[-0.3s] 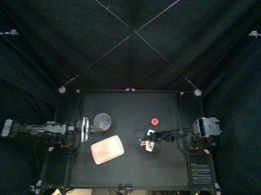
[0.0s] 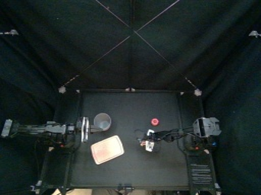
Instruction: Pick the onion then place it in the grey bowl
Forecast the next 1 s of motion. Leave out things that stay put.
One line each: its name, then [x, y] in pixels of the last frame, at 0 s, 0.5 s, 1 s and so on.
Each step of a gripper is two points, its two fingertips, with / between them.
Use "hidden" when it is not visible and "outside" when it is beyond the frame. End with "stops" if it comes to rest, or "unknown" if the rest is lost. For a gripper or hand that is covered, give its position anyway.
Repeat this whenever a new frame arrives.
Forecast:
small reddish onion: [143, 143] [140, 143] [122, 129]
right gripper: [142, 140]/[142, 146] [139, 140]/[138, 146] [121, 127]/[120, 132]

